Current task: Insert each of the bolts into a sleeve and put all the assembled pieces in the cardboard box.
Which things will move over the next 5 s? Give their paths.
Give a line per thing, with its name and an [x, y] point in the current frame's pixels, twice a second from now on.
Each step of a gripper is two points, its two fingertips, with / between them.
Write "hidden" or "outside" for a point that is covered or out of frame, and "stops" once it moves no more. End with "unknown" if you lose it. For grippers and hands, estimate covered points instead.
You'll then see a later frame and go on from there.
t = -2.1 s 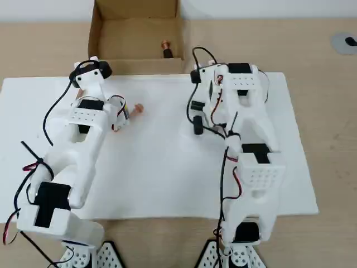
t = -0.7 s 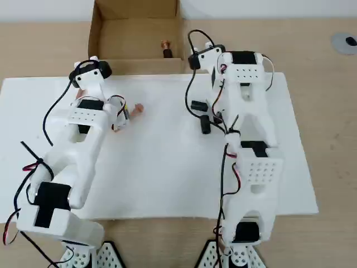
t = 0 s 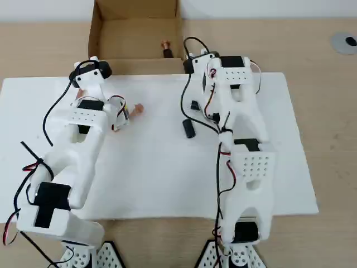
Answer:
black sleeve: [189, 128] [183, 130] [179, 130] [154, 131] [135, 138] stops
black sleeve: [199, 106] [199, 106] [199, 101] [198, 82] hidden hidden [201, 26] [202, 37] [204, 51] [205, 66] hidden
left gripper: [114, 130]/[126, 107] [114, 130]/[126, 107] [114, 130]/[126, 107] [114, 130]/[126, 107] [115, 130]/[127, 107] [115, 130]/[127, 107] [115, 130]/[127, 107] [115, 130]/[127, 107] [115, 130]/[127, 107] [109, 131]/[126, 113] [95, 128]/[116, 114]
right gripper: [201, 111]/[224, 106] [202, 111]/[225, 106] [204, 104]/[228, 101] [205, 86]/[232, 88] [205, 91]/[232, 90] [204, 96]/[231, 93] [203, 101]/[229, 96] [207, 104]/[230, 98] [210, 103]/[230, 98] [221, 89]/[235, 86] [208, 84]/[219, 80]

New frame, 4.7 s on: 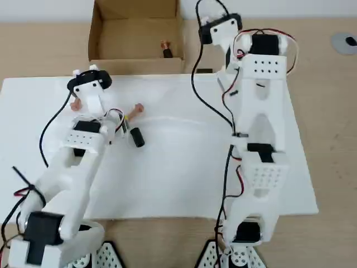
copper bolt: [129, 117] [129, 117] [129, 117] [129, 117] [129, 117] hidden hidden [129, 117] hidden [92, 93] [90, 106]
copper bolt: hidden hidden [102, 114] [102, 114] [102, 114] hidden hidden hidden hidden hidden [93, 113]
left gripper: [104, 132]/[126, 118] [89, 125]/[109, 111] [77, 113]/[98, 102] [83, 92]/[108, 91] [102, 97]/[125, 104] [112, 103]/[134, 110] [120, 108]/[142, 113] [125, 110]/[142, 112] [120, 113]/[130, 110] [91, 85]/[102, 83] [84, 109]/[96, 108]
right gripper: [228, 81]/[239, 78] [195, 87]/[206, 82] [168, 90]/[178, 85] [163, 88]/[173, 83] [170, 85]/[180, 79] [203, 69]/[214, 65] [230, 57]/[241, 54] [230, 57]/[241, 54] [229, 57]/[240, 54] [223, 62]/[235, 58] [220, 78]/[233, 72]

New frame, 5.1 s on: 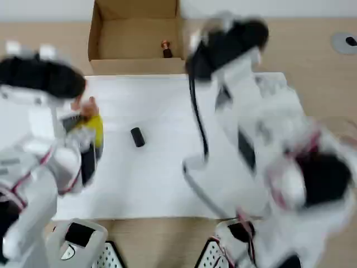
black sleeve: hidden hidden hidden [162, 134] [157, 139] [152, 144] [148, 148] stops
copper bolt: [90, 108] [102, 150] [103, 139] [104, 128] [115, 127] [126, 126] [135, 125] [136, 128] [142, 137] [143, 141] [143, 143]
left gripper: [83, 114]/[95, 113] [95, 151]/[106, 153] [96, 141]/[108, 141] [97, 130]/[110, 128] [106, 126]/[119, 125] [116, 122]/[129, 121] [124, 119]/[137, 118] [126, 123]/[138, 122] [134, 135]/[146, 136] [136, 141]/[148, 142] [136, 147]/[149, 149]
right gripper: [220, 81]/[233, 74] [206, 145]/[218, 138] [179, 140]/[191, 132] [156, 137]/[167, 128] [151, 142]/[162, 132] [145, 148]/[156, 137] [141, 152]/[152, 140] stops

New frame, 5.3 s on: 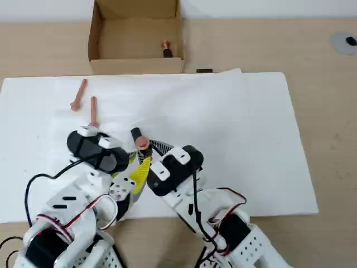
black sleeve: [147, 150] [147, 150] [164, 137] [181, 125] [177, 90] [169, 50] [163, 26] hidden hidden [159, 58] hidden
copper bolt: [144, 145] [145, 145] [162, 132] [179, 120] hidden hidden hidden hidden [154, 53] stops
left gripper: [136, 153]/[150, 157] [131, 161]/[146, 167] [114, 156]/[131, 159] [96, 151]/[116, 151] [96, 151]/[115, 150] [101, 152]/[119, 150] [103, 152]/[119, 151] [102, 151]/[115, 150] [101, 151]/[115, 150] [99, 145]/[114, 143] [91, 129]/[109, 123]
right gripper: [139, 152]/[151, 141] [140, 152]/[152, 141] [157, 141]/[169, 131] [173, 129]/[187, 121] [170, 94]/[183, 88] [162, 53]/[175, 49] [158, 34]/[170, 31] [160, 49]/[172, 46] [164, 43]/[184, 38] [178, 55]/[197, 50] [191, 101]/[210, 95]

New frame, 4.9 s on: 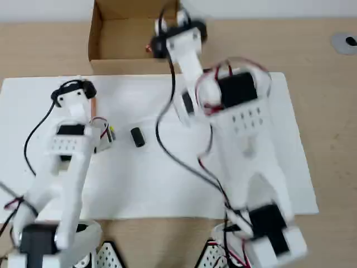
copper bolt: [94, 113] [94, 113] [94, 113] [93, 117] [85, 103] [87, 120] [95, 158] [99, 182] [95, 176] [92, 168] [91, 168]
left gripper: [94, 133]/[112, 128] [80, 112]/[96, 100] [83, 123]/[99, 101] [84, 129]/[99, 116] [80, 113]/[91, 108] [81, 126]/[88, 126] [85, 159]/[90, 163] [87, 181]/[90, 188] [86, 176]/[90, 183] [83, 167]/[94, 176] [60, 140]/[83, 123]
right gripper: [185, 93]/[204, 86] [216, 136]/[234, 131] [216, 140]/[234, 134] [216, 140]/[234, 134] [216, 140]/[234, 134] [213, 141]/[231, 135] [208, 144]/[225, 137] [205, 145]/[221, 138] [205, 145]/[221, 138] [205, 145]/[221, 138] [184, 138]/[201, 130]

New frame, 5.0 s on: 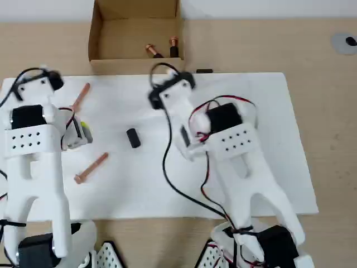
copper bolt: [91, 168] [91, 168] [91, 168] [91, 168] [93, 169] [98, 174] stops
left gripper: [60, 140]/[83, 123] [65, 170]/[74, 130] [69, 170]/[75, 134] [72, 171]/[76, 139] [75, 177]/[78, 149] [74, 179]/[76, 152] stops
right gripper: [184, 138]/[201, 130] [140, 119]/[161, 113] [127, 128]/[154, 119] [113, 137]/[147, 126] [114, 146]/[149, 134] [120, 153]/[148, 135] [117, 145]/[143, 128] [121, 144]/[140, 126] [124, 144]/[139, 126] [124, 144]/[138, 128] [124, 142]/[136, 131]

